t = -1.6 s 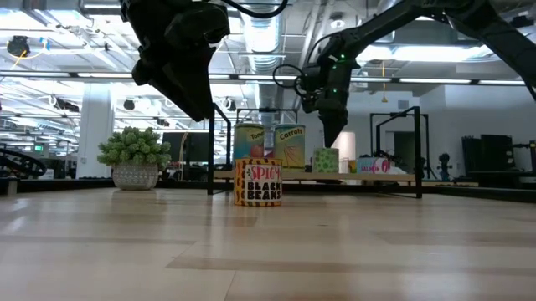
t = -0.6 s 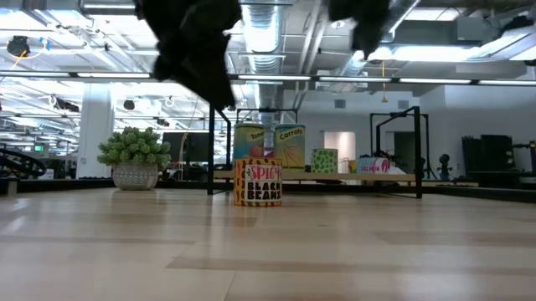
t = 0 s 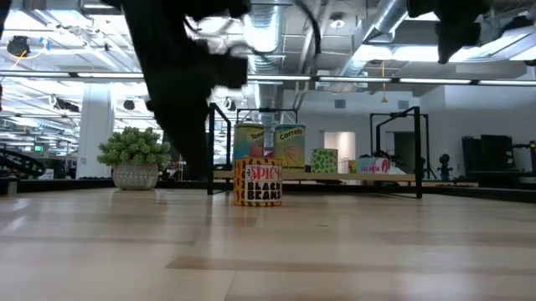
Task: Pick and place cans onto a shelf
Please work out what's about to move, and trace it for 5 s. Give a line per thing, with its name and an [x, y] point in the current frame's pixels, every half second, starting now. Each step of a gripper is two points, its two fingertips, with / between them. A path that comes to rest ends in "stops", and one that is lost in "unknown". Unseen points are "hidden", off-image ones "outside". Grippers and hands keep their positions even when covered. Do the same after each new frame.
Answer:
spicy black beans can: [258, 182] [291, 183] [324, 183] [343, 183] [341, 183] [342, 174] [346, 120] [338, 153] [333, 158] stops
robot's left gripper: [201, 170]/[203, 172] [264, 138]/[271, 137] [162, 116]/[162, 121] [161, 96]/[161, 94] [167, 108]/[168, 101] [177, 103]/[180, 96] [191, 92]/[196, 84] [197, 85]/[203, 77] stops
robot's right gripper: [440, 57]/[441, 63] [431, 53]/[431, 60] [380, 84]/[377, 88] [351, 136]/[346, 138] [354, 167]/[349, 169] [345, 170]/[344, 170] [348, 104]/[348, 104] [336, 139]/[336, 139] [329, 148]/[329, 148] stops

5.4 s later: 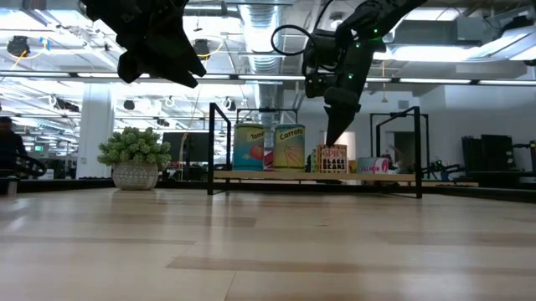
robot's left gripper: [197, 86]/[204, 77] [197, 86]/[204, 77] [198, 85]/[204, 77] [195, 88]/[201, 79] [194, 79]/[196, 66] [194, 63]/[189, 47] [189, 52]/[178, 29] [201, 47]/[192, 26] [209, 30]/[201, 7] [163, 31]/[148, 9] [141, 49]/[126, 30]
robot's right gripper: [327, 145]/[327, 145] [325, 129]/[325, 130] [344, 85]/[345, 87] [385, 57]/[384, 60] [382, 0]/[377, 5] outside [402, 24]/[396, 34] [384, 2]/[380, 13] outside [380, 4]/[376, 12] [418, 20]/[413, 26]

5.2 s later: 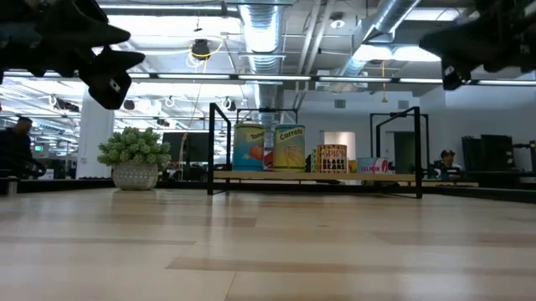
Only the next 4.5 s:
robot's left gripper: [142, 58]/[129, 41] [128, 56]/[115, 40] [117, 66]/[105, 51] [113, 64]/[98, 52] stops
robot's right gripper: [424, 31]/[419, 37] [418, 65]/[415, 69] [419, 89]/[417, 92] stops

